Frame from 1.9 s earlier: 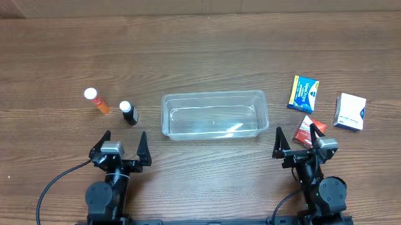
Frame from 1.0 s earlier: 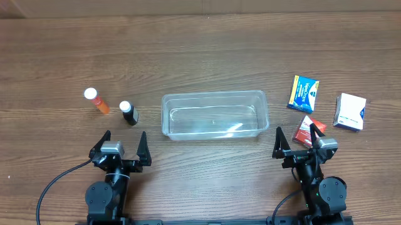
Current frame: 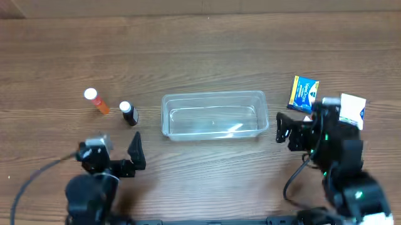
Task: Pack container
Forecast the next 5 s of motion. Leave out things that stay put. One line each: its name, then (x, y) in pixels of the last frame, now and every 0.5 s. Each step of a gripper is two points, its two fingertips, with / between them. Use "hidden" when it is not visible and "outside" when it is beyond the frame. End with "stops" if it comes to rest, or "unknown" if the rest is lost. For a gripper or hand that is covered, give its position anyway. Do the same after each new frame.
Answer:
dark bottle with white cap: (129, 113) hidden (129, 113) (129, 113) (143, 106) (176, 102) (174, 107) (174, 109) (174, 109) (174, 109) hidden
robot's left gripper: (102, 135)/(137, 133) (99, 121)/(136, 113) (114, 118)/(144, 109) (121, 114)/(132, 110) (139, 89)/(147, 88) (176, 112)/(183, 111) (169, 114)/(186, 112) (66, 90)/(97, 70) (90, 104)/(108, 95) (101, 99)/(107, 96) (171, 119)/(178, 119)
robot's right gripper: (279, 115)/(313, 116) (298, 117)/(334, 126) (294, 118)/(329, 127) stops

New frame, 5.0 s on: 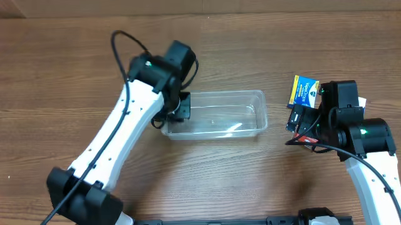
blue and yellow box: (303, 94) (303, 94) (303, 94) (303, 94) (303, 94) (302, 92) (261, 76) (254, 96) (250, 107) (245, 112) (243, 114)
robot's left gripper: (171, 119)/(178, 119) (164, 131)/(179, 130) (151, 98)/(187, 97) (93, 89)/(128, 73) (93, 88)/(128, 73) (93, 88)/(128, 73) (93, 91)/(128, 77) stops
robot's right gripper: (293, 119)/(327, 128) (293, 119)/(327, 128) (297, 110)/(333, 120) (299, 74)/(330, 81) (289, 93)/(317, 99) (291, 95)/(313, 99) (245, 84)/(273, 81) (231, 115)/(254, 111) (238, 114)/(265, 111) (298, 72)/(335, 85) (294, 126)/(322, 138)

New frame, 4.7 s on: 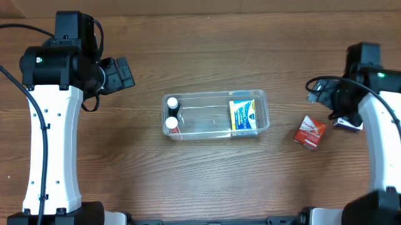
red box: (310, 133) (308, 132) (306, 132) (288, 117) (216, 107) (217, 118) stops
white box with blue side: (350, 112) (350, 112) (350, 112) (350, 112) (350, 112) (350, 112) (350, 112) (349, 112) (346, 113) (283, 85) (256, 105)
robot's right gripper: (312, 101)/(342, 117) (292, 128)/(320, 140) (295, 131)/(316, 140) (290, 94)/(311, 100) (209, 116)/(229, 114) (205, 118)/(235, 115) (341, 54)/(377, 72) (340, 99)/(367, 112) (336, 110)/(355, 119) (276, 72)/(300, 71) (242, 115)/(265, 115)

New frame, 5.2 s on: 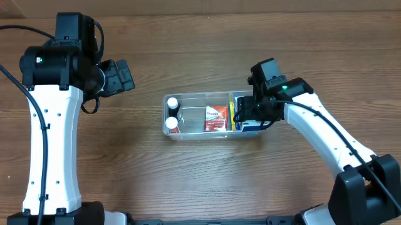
robot's left gripper: (93, 96)/(128, 82) (93, 96)/(128, 82) (92, 87)/(130, 81) (95, 137)/(136, 138) (94, 157)/(133, 157) (94, 157)/(133, 158) (94, 157)/(133, 158) (86, 155)/(126, 153) (107, 128)/(142, 130) (111, 132)/(144, 134) (111, 132)/(144, 134)
robot's right gripper: (239, 114)/(261, 113) (233, 110)/(262, 107) (272, 78)/(305, 80) (289, 130)/(323, 133) (288, 132)/(323, 135) (288, 125)/(321, 124) (285, 126)/(317, 125) stops

